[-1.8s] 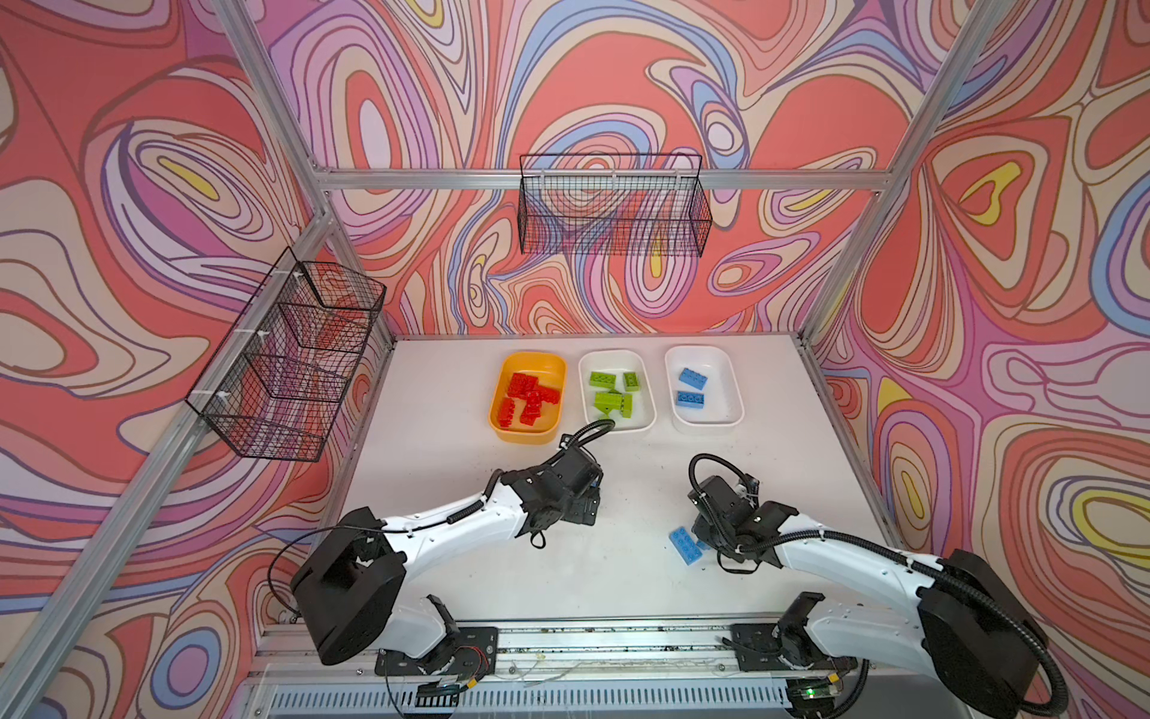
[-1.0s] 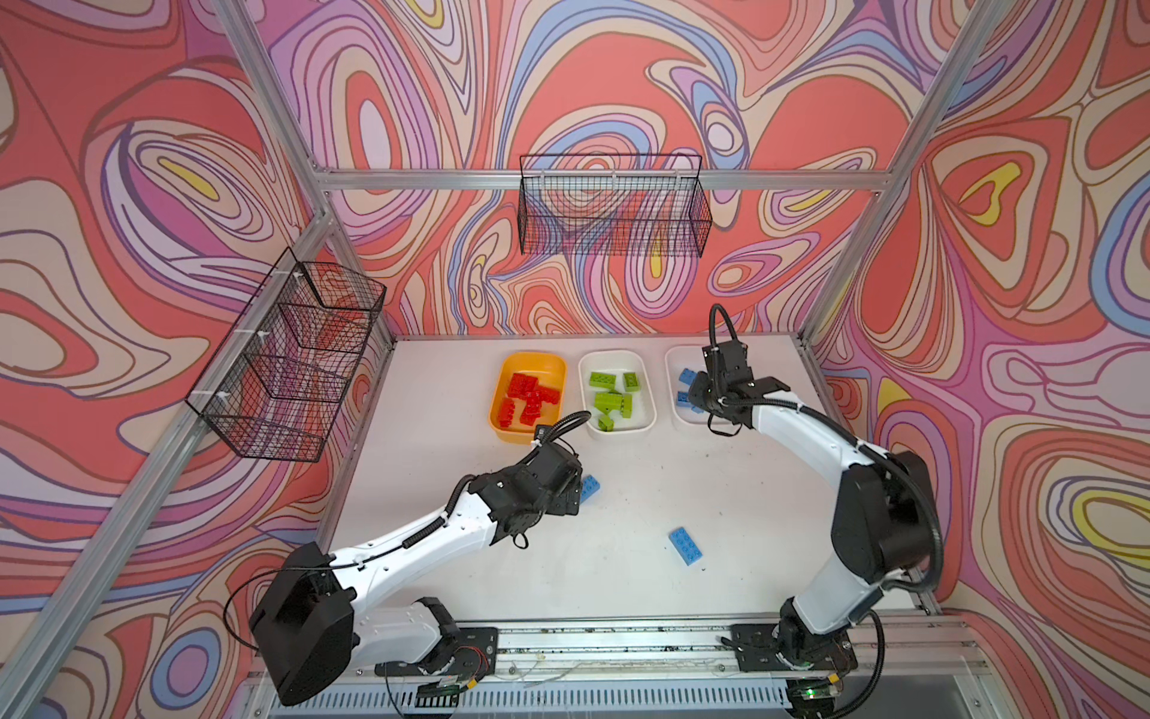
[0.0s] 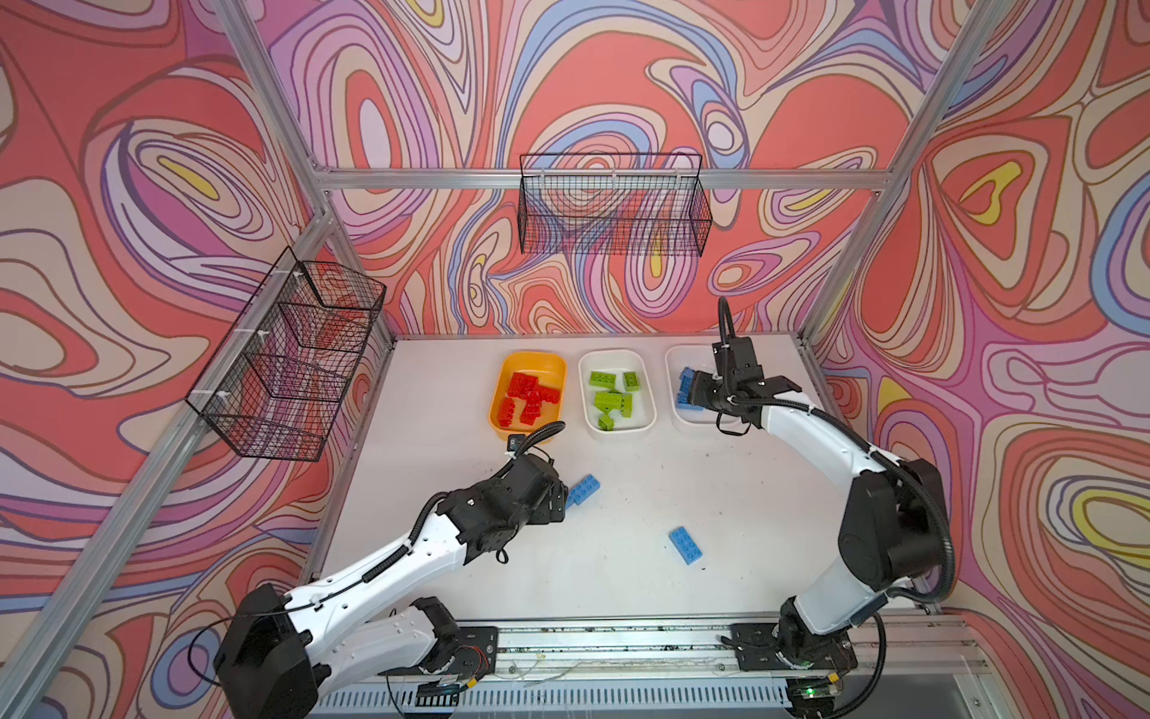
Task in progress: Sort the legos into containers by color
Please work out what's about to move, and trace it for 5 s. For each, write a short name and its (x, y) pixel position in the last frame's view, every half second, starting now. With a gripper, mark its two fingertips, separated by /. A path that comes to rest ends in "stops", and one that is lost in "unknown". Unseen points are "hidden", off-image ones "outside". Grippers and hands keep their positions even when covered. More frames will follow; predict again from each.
blue lego brick: (685, 545) (685, 545) (685, 545) (685, 545) (685, 545) (685, 545) hidden hidden hidden (701, 395) (701, 395)
robot's left gripper: (509, 494)/(557, 493) (497, 518)/(543, 510) (495, 522)/(541, 514) (497, 527)/(543, 521) (507, 522)/(552, 519) (509, 517)/(554, 515) (507, 499)/(554, 498) (497, 499)/(545, 498) (547, 476)/(586, 489) (572, 477)/(596, 489) (577, 487)/(588, 493)
robot's right gripper: (688, 390)/(713, 397) (671, 484)/(700, 484) (671, 513)/(704, 514) (665, 527)/(699, 526) (666, 545)/(691, 543) (665, 501)/(676, 500) (698, 393)/(708, 395) (675, 385)/(714, 391) (681, 458)/(721, 465) (688, 466)/(728, 474) (687, 470)/(727, 478)

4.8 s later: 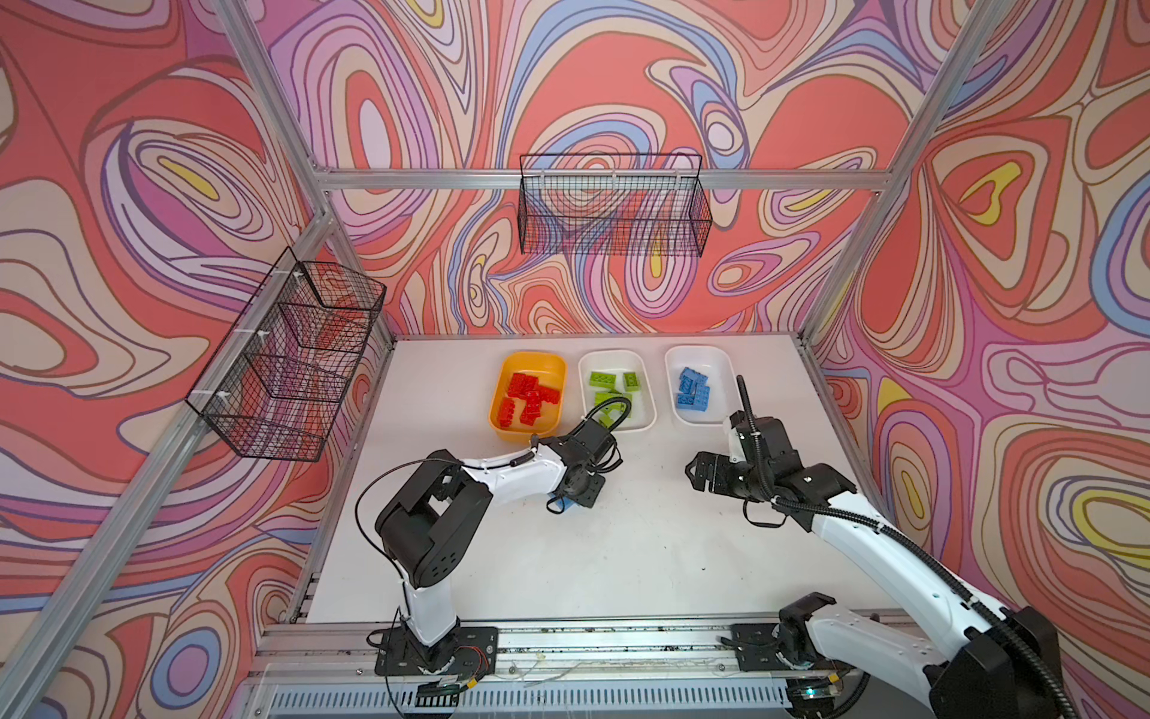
blue lego brick: hidden hidden hidden (685, 395) (693, 403) (701, 410) stops
robot's left gripper: (577, 486)/(589, 492) (580, 488)/(586, 491) (604, 445)/(611, 448) (676, 386)/(683, 388) (684, 380)/(707, 383) (637, 397)/(664, 396) (541, 481)/(570, 471) (541, 495)/(564, 487) (560, 497)/(567, 496) (608, 447)/(615, 447) (676, 393)/(684, 393)
robot's right gripper: (687, 469)/(727, 477) (687, 468)/(727, 476) (696, 462)/(734, 473) (710, 464)/(748, 478) (720, 471)/(760, 487) (718, 470)/(758, 486) (703, 465)/(741, 479) (704, 464)/(742, 477) (698, 471)/(736, 484) (704, 468)/(742, 480) (718, 464)/(757, 479)

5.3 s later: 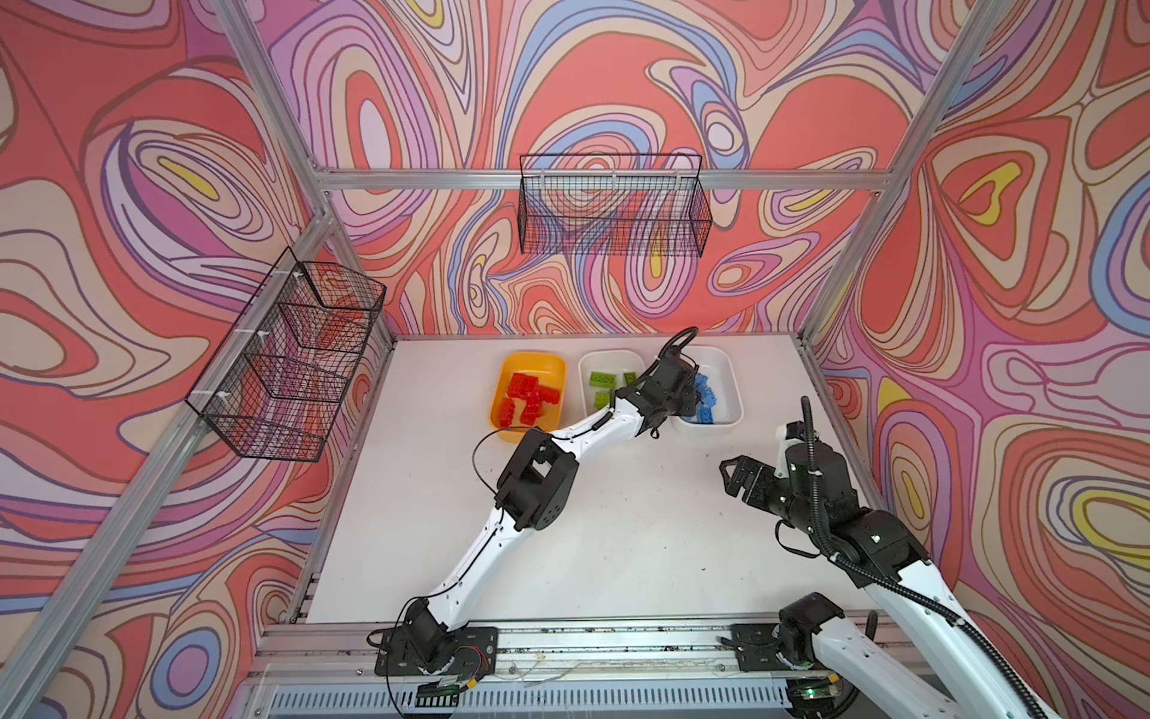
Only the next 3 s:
robot's left gripper: (682, 395)/(695, 395) (657, 391)/(693, 395) (503, 449)/(552, 455) (438, 460)/(488, 455) (433, 445)/(478, 441) stops
robot's right gripper: (723, 464)/(763, 480) (724, 456)/(766, 472) (733, 439)/(779, 452) (729, 435)/(775, 444) (752, 421)/(797, 433) (728, 420)/(768, 426) (726, 415)/(766, 420)

